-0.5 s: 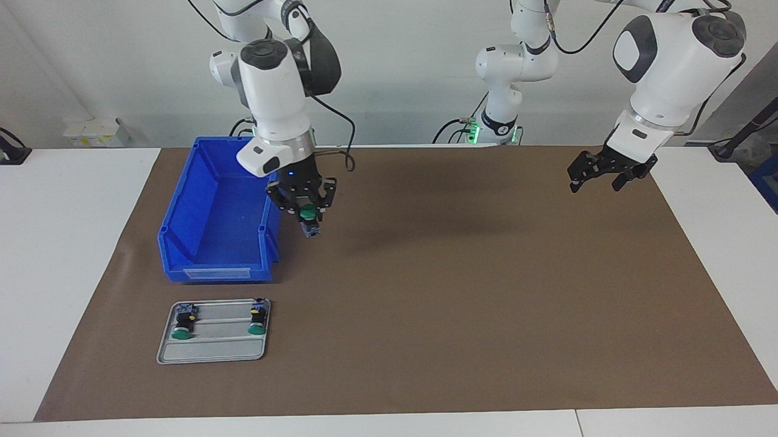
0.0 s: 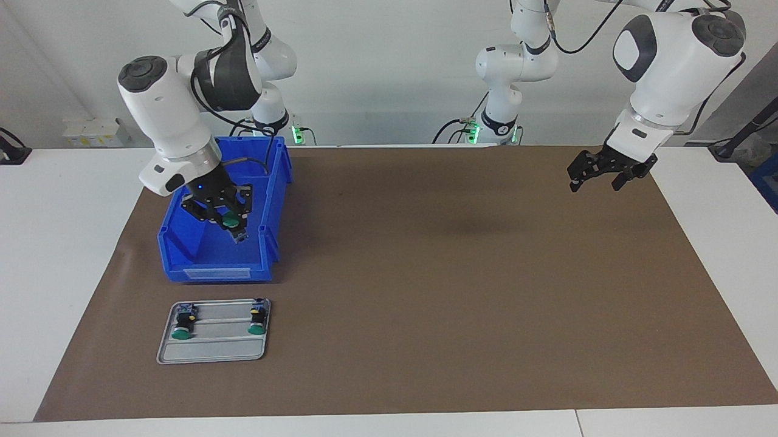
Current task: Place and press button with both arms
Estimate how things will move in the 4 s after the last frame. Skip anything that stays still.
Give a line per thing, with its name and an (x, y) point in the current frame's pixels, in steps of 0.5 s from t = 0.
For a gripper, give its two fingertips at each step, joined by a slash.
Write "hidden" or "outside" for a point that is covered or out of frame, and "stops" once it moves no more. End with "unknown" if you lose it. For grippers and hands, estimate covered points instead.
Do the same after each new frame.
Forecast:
green push button: (235, 227) (234, 234) (233, 241) stops
robot's right gripper: (228, 227)/(245, 224) (211, 231)/(227, 229) (219, 246)/(234, 244) (224, 247)/(238, 245) (211, 243)/(244, 240) (204, 202)/(240, 202) (176, 167)/(218, 169) stops

